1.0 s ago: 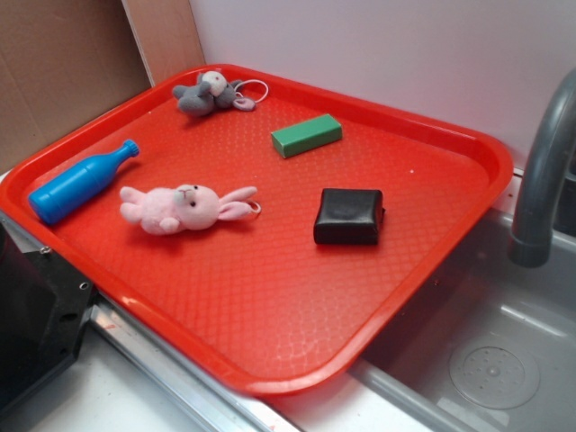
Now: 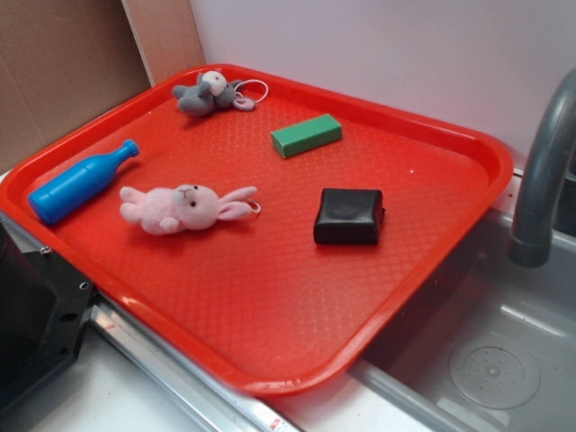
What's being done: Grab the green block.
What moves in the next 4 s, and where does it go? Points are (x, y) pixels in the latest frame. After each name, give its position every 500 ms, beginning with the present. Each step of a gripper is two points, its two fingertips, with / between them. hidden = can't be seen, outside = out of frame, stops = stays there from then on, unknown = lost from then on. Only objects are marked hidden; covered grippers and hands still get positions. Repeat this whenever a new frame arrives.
green block: (307, 135) (307, 135) (307, 135) (307, 135) (307, 135) (304, 126) (306, 117) stops
robot's right gripper: outside outside/(306, 17) (267, 68)/(300, 104) (262, 106)/(299, 135) (265, 117)/(301, 142) (254, 123)/(283, 154) (256, 129)/(275, 150) (243, 100)/(264, 114) outside

